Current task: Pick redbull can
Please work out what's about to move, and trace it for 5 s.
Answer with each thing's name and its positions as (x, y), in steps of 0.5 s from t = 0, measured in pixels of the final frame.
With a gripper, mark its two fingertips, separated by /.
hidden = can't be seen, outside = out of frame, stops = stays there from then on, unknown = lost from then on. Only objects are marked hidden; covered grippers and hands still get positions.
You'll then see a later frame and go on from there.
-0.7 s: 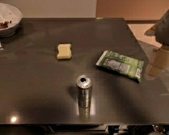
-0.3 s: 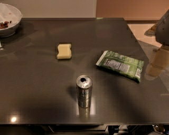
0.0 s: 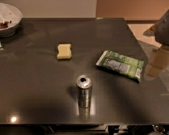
silver Red Bull can: (84, 91) (84, 91) (84, 91) (84, 91) (84, 91) (84, 91) (84, 91) (84, 91) (85, 91) (86, 88) (88, 79)
robot gripper: (144, 34)/(147, 79) (133, 39)/(139, 85) (121, 46)/(127, 93) (108, 53)/(114, 100) (96, 61)/(101, 108) (90, 63)/(96, 110) (84, 65)/(89, 113) (79, 69)/(82, 114) (76, 75)/(77, 106) (76, 76)/(75, 96) (78, 68)/(78, 84)

